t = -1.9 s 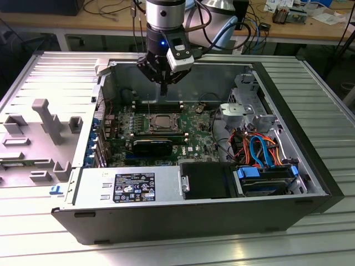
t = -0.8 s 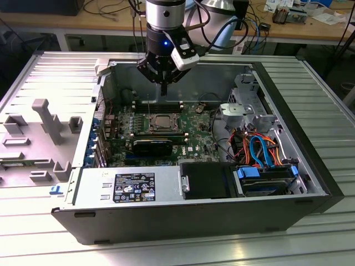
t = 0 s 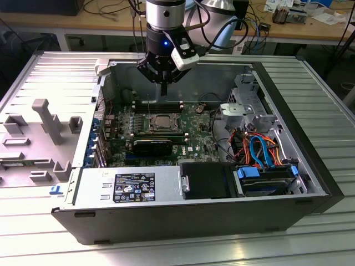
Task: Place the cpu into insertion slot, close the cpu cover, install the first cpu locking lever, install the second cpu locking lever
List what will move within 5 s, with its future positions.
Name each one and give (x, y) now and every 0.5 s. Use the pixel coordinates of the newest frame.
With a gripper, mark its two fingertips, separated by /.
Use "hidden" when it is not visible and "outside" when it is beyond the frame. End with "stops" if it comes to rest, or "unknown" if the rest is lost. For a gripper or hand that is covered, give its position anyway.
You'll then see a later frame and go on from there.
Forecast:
gripper: (164, 94)/(164, 94) (164, 94)/(164, 94) (160, 94)/(159, 94) (149, 96)/(149, 96) (144, 97)/(144, 97) stops

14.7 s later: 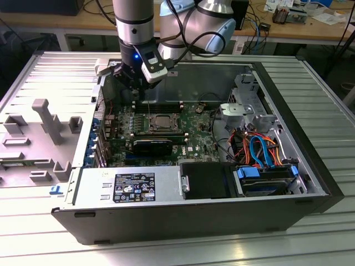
thin metal CPU locking lever: (149, 105) (149, 105) (149, 105) (149, 105) (150, 105) (153, 106) (156, 107) stops
gripper: (143, 98)/(142, 98) (143, 99)/(143, 99) (144, 99)/(144, 99) (146, 99)/(145, 99) (146, 100)/(146, 100) (150, 100)/(149, 100) (152, 101)/(151, 101) stops

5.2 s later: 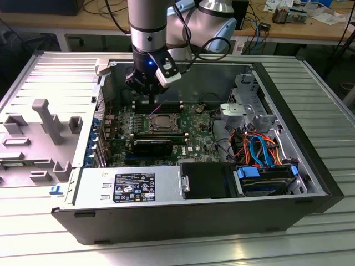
gripper: (152, 103)/(152, 103) (154, 104)/(154, 104) (155, 104)/(155, 104) (155, 105)/(155, 105) (156, 106)/(156, 106) (156, 107)/(156, 107) stops

